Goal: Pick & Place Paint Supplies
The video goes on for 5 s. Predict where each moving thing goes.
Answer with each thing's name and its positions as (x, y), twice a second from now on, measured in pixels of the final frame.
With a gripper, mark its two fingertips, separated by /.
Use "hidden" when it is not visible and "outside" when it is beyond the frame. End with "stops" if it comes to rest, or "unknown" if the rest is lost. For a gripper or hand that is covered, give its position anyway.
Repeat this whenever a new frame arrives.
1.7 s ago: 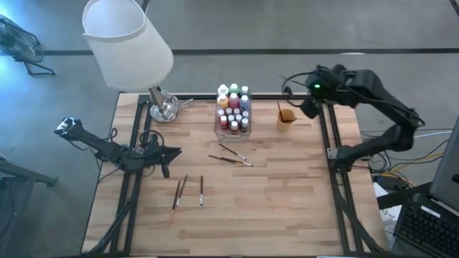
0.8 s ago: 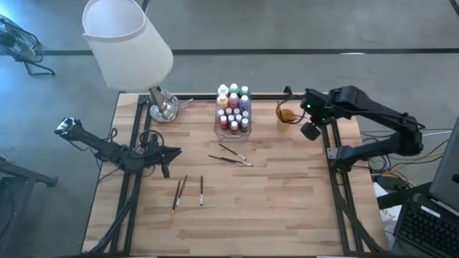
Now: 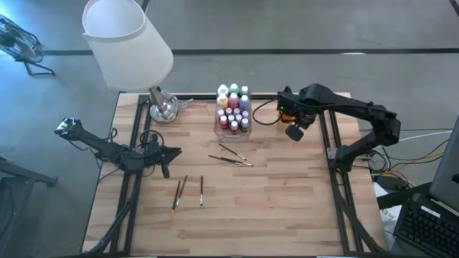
robot's right gripper: (303, 123)/(303, 123) (301, 125)/(301, 125) (300, 125)/(300, 125) (299, 124)/(302, 120) (284, 113)/(289, 107) (265, 141)/(268, 134) (255, 162)/(256, 156) (252, 169)/(254, 162) stops

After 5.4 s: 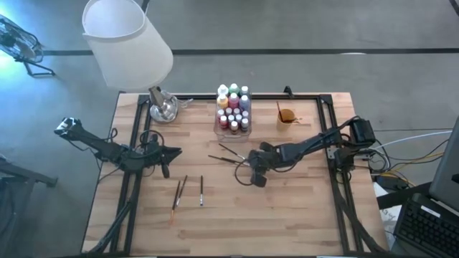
black paintbrush with wide silver ferrule: (237, 162) (250, 150) (262, 128) (276, 101) (292, 75) (296, 93) (299, 107) (295, 100) (303, 85) (293, 97) (296, 104)
robot's right gripper: (253, 168)/(253, 168) (262, 157)/(262, 157) (282, 128)/(282, 128) (288, 106)/(288, 105) (308, 84)/(308, 84) (320, 111)/(320, 110) (315, 125)/(315, 125) (309, 113)/(309, 113) (321, 82)/(321, 82) (307, 94)/(307, 93) (311, 100)/(311, 100)

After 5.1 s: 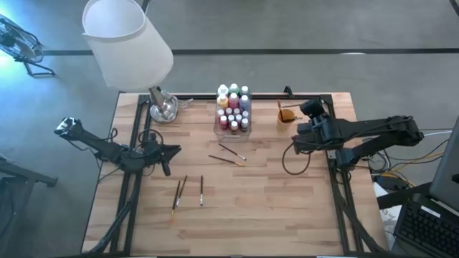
black paintbrush with wide silver ferrule: (297, 105) (298, 112) (293, 118) (291, 118) (291, 118) hidden hidden (292, 118) hidden (292, 118) (292, 118)
robot's right gripper: (313, 102)/(313, 102) (314, 108)/(314, 108) (307, 112)/(307, 112) (301, 115)/(301, 115) (300, 116)/(299, 116) (302, 113)/(298, 110) (305, 96)/(304, 92) (312, 70)/(317, 66) (257, 125)/(256, 119) (248, 153)/(248, 149) (244, 162)/(245, 156)

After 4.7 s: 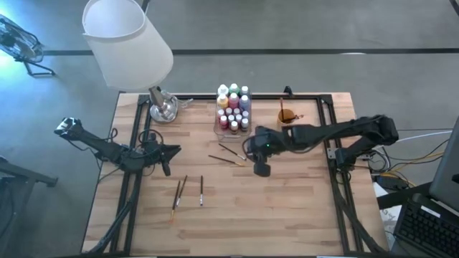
black paintbrush with orange bristles: (227, 161) (227, 161) (227, 161) (227, 161) (227, 161) (227, 161) (223, 168) stops
robot's right gripper: (246, 158)/(246, 154) (244, 160)/(245, 155) (243, 163)/(244, 158) (245, 161)/(246, 156) (246, 159)/(246, 159) (237, 152)/(237, 152) (240, 145)/(240, 145) (258, 153)/(259, 150) (256, 152)/(257, 143) stops

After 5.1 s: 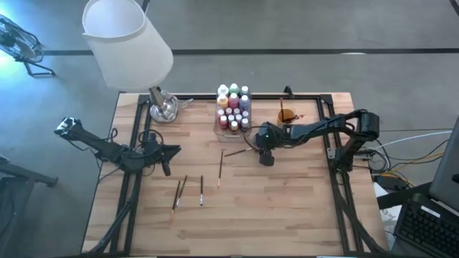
thin black paintbrush with silver ferrule: (240, 152) (240, 152) (240, 149) (240, 151) (239, 156) (246, 147) (260, 129) (278, 113) (288, 105) (297, 106) (298, 111)
robot's right gripper: (254, 151)/(255, 144) (253, 152)/(254, 146) (255, 151)/(255, 149) (257, 151)/(257, 150) (254, 157)/(254, 157) (247, 154)/(247, 154) (276, 121)/(276, 121) (297, 114)/(297, 114) (305, 103)/(305, 103) (314, 103)/(314, 103) (317, 109)/(317, 109)

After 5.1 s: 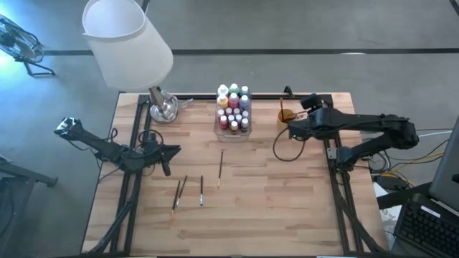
thin black paintbrush with silver ferrule: (298, 113) (291, 115) hidden hidden hidden hidden hidden hidden hidden hidden (290, 118)
robot's right gripper: (316, 109)/(316, 109) (305, 110)/(305, 110) (297, 114)/(297, 114) (296, 114)/(296, 113) (299, 107)/(295, 102) (307, 91)/(309, 87) (324, 73)/(330, 70) (284, 79)/(290, 72) (255, 96)/(257, 90) (272, 130)/(272, 127) (289, 139)/(289, 138)

